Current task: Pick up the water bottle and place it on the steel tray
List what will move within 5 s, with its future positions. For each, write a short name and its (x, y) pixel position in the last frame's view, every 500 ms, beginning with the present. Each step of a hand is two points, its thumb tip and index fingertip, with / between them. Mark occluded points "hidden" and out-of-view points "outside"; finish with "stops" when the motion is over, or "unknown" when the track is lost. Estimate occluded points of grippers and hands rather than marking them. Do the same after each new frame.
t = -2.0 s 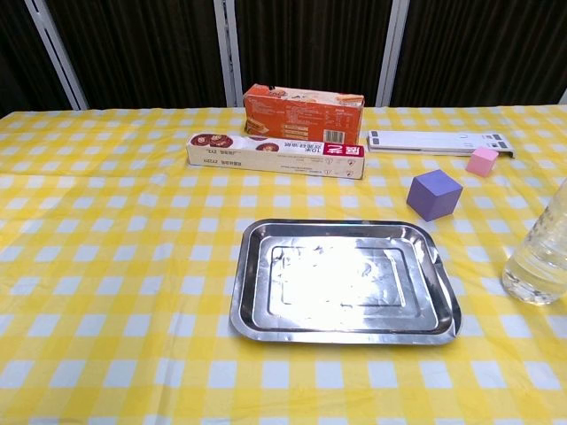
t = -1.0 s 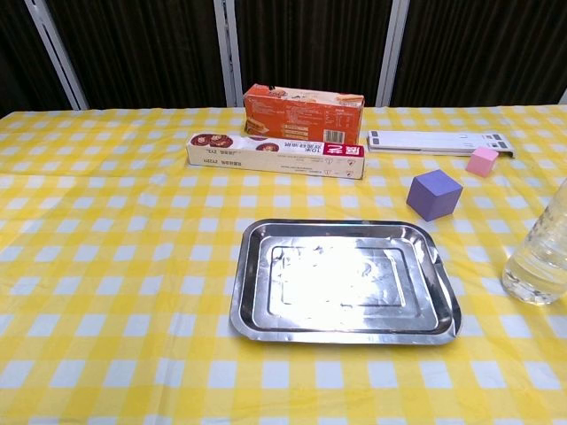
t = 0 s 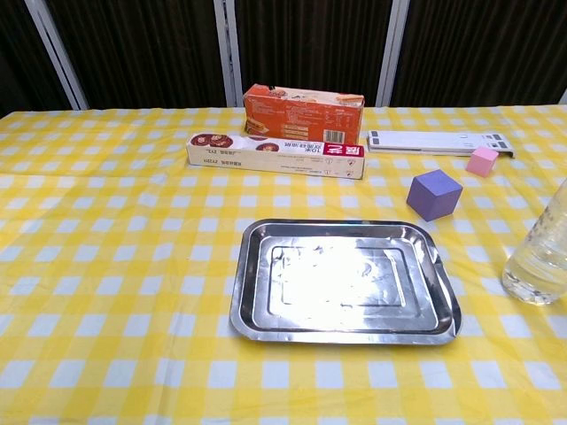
clear plastic water bottle: (549, 243) (549, 234) (542, 225) (540, 197) (493, 138) (454, 86) (425, 26) (433, 113) (444, 63) (460, 33) (406, 130)
right robot hand: outside (539, 290)/(516, 220) (504, 242)/(501, 220) (509, 203)/(507, 183) (447, 166)/(446, 142) (399, 113)/(402, 88) outside (379, 182)/(382, 158) (394, 36)/(400, 32) outside (323, 212)/(326, 174)

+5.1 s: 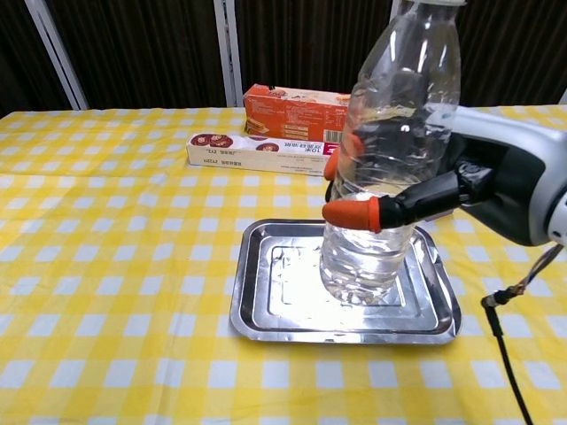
clear plastic water bottle: (393, 152) hidden (562, 172) (414, 153) (419, 131) (523, 122) hidden (427, 162) (380, 194) (382, 202) (380, 225)
right robot hand: (323, 212)/(326, 174) outside outside (252, 197)/(262, 159) (361, 174)/(369, 141) (471, 150)/(477, 123) outside (369, 210)/(375, 181) (328, 236)/(338, 207) (330, 240)/(341, 211) (329, 264)/(342, 228)

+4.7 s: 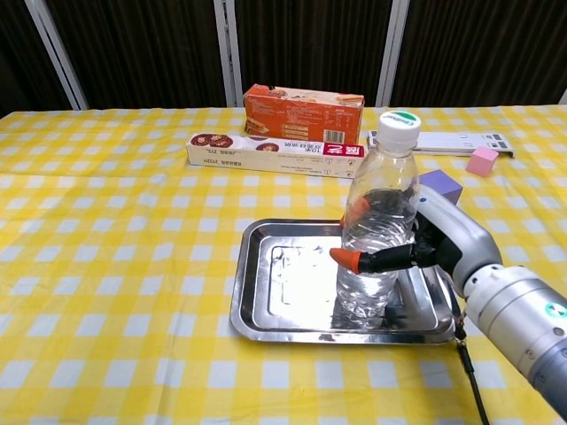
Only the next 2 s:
clear plastic water bottle: (379, 219) (380, 229) (379, 230) (393, 229) (404, 228)
right robot hand: (330, 253)/(342, 223) (329, 272)/(342, 232) (334, 296)/(348, 203) outside outside

